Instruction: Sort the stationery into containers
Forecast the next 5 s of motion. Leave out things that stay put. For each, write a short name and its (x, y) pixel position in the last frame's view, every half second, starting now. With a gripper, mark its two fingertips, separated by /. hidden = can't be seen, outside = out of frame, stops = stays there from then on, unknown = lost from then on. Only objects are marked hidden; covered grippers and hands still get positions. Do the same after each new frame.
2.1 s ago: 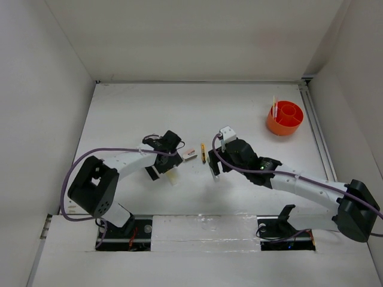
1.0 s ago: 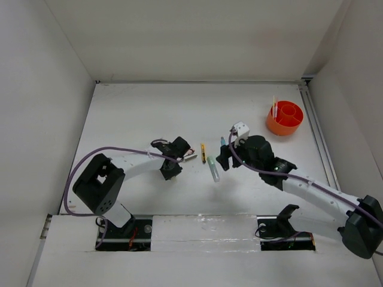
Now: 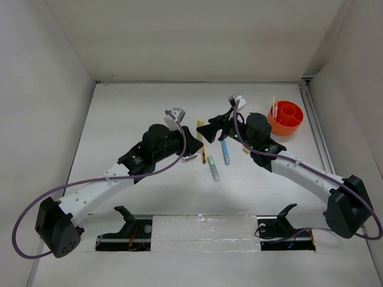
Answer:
yellow highlighter: (200, 132) (202, 132) (255, 120) (277, 118) (286, 119) (295, 119) (295, 121) (293, 123) (291, 124) (291, 124) hidden
robot's left gripper: (199, 143)/(202, 143) (198, 143)/(203, 144) (183, 136)/(202, 138) (184, 141)/(203, 143) (185, 141)/(203, 144) (187, 142)/(205, 145) (188, 142)/(206, 146) (186, 142)/(204, 145) (184, 143)/(204, 141) (194, 146)/(214, 141) (199, 178)/(220, 173)
robot's right gripper: (196, 128)/(208, 120) (190, 127)/(193, 125) (254, 103)/(258, 103) (306, 110)/(310, 113) (313, 112)/(315, 115) (307, 109)/(310, 111) (303, 108)/(307, 112) (298, 97)/(312, 106) (267, 95)/(287, 98) (243, 133)/(262, 133) (258, 125)/(280, 126)

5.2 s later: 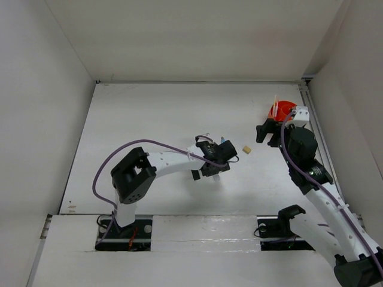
green highlighter: (213, 169) hidden hidden hidden hidden (240, 130) (265, 129) (290, 128) (296, 120) (298, 111) (296, 113)
robot's left gripper: (200, 176)/(221, 170) (201, 176)/(219, 171) (212, 173)/(214, 173) (223, 157)/(227, 157) (227, 139)/(231, 140) (229, 137)/(237, 141) (208, 132)/(232, 138) (198, 138)/(221, 144) (202, 139)/(225, 146) (204, 140)/(226, 148) (204, 141)/(226, 149)
robot's right gripper: (258, 125)/(279, 126) (253, 130)/(273, 129) (252, 129)/(272, 128) (248, 128)/(265, 125) (229, 130)/(240, 123) (228, 127)/(230, 125) (280, 109)/(284, 110) (297, 117)/(300, 118) (297, 112)/(300, 113) (300, 102)/(303, 104) (299, 104)/(302, 105)

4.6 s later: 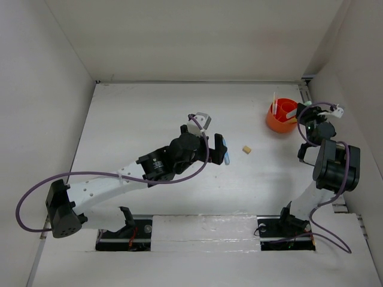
green highlighter: (299, 110) (296, 114) (293, 117) (291, 120) hidden (288, 120) stops
robot's left gripper: (204, 140)/(226, 148) (204, 141)/(227, 149) (204, 141)/(227, 149) (204, 142)/(226, 150) (201, 136)/(224, 139) (197, 131)/(219, 127) (196, 135)/(217, 131) (186, 138)/(209, 135) (182, 138)/(205, 136) stops
robot's right gripper: (300, 103)/(302, 104) (298, 104)/(301, 106) (295, 105)/(301, 107) (292, 101)/(307, 106) (282, 83)/(305, 82) (246, 135)/(264, 128) (240, 144)/(254, 138) (241, 150)/(251, 145) (242, 151)/(248, 148) (248, 143)/(251, 141) (285, 87)/(289, 86)

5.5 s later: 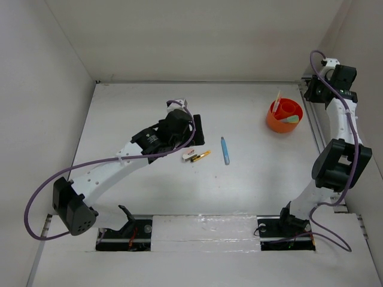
robot's left gripper: (180, 139)/(203, 137) (181, 139)/(204, 138) (182, 139)/(205, 138) (183, 140)/(206, 139) (184, 140)/(206, 139) (184, 140)/(207, 139) (184, 142)/(207, 141) (177, 142)/(199, 139) (174, 155)/(194, 153) (179, 152)/(198, 153) (181, 152)/(198, 153)
robot's right gripper: (305, 95)/(309, 95) (304, 106)/(308, 106) (300, 110)/(304, 110) (299, 110)/(303, 111) (297, 110)/(304, 111) (295, 110)/(305, 111) (285, 96)/(302, 98) (240, 107)/(257, 102) (222, 127)/(237, 118) (213, 136)/(226, 124) (211, 137)/(224, 125)

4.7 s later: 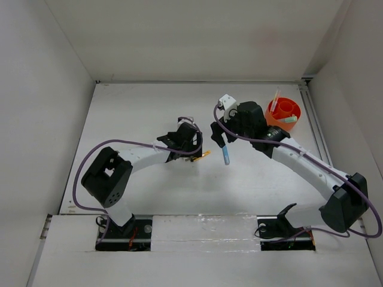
pink and white mini stapler: (189, 155) (189, 155) hidden hidden hidden (205, 134) (203, 134) (203, 133) (203, 133) (204, 132) (231, 98)
robot's left gripper: (180, 151)/(199, 152) (181, 152)/(197, 153) (181, 155)/(194, 156) (183, 154)/(193, 155) (188, 153)/(193, 153) (197, 142)/(203, 142) (200, 137)/(206, 138) (201, 136)/(207, 138) (201, 136)/(207, 138) (197, 134)/(206, 136) (184, 129)/(205, 128)
robot's right gripper: (211, 137)/(225, 125) (211, 137)/(224, 126) (211, 139)/(224, 127) (211, 139)/(224, 127) (210, 139)/(223, 127) (217, 134)/(229, 125) (215, 126)/(226, 119) (205, 130)/(216, 126) (201, 129)/(205, 127) (199, 127)/(202, 126) (226, 98)/(229, 95)

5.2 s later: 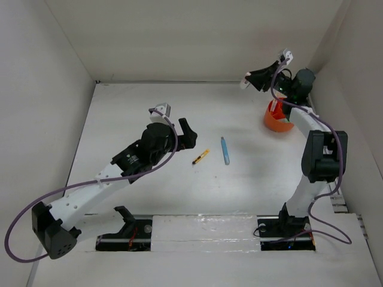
pink and white mini stapler: (245, 81) (281, 75) (295, 82) (298, 85) (297, 88) (295, 92) (292, 97) (291, 99) hidden hidden hidden
robot's left gripper: (174, 136)/(196, 134) (174, 141)/(196, 140) (176, 142)/(198, 141) (179, 143)/(200, 143) (181, 142)/(202, 143) (181, 142)/(202, 143) (181, 142)/(202, 143) (181, 142)/(203, 143) (181, 143)/(202, 144) (180, 143)/(201, 143) (178, 153)/(199, 153)
robot's right gripper: (246, 77)/(248, 73) (284, 71)/(287, 67) (292, 83)/(295, 80) (300, 80)/(303, 77) (298, 85)/(300, 83) (296, 87)/(299, 84) (292, 93)/(294, 91) (292, 95)/(294, 93) (291, 95)/(296, 90) (282, 83)/(293, 75) (212, 103)/(231, 95)

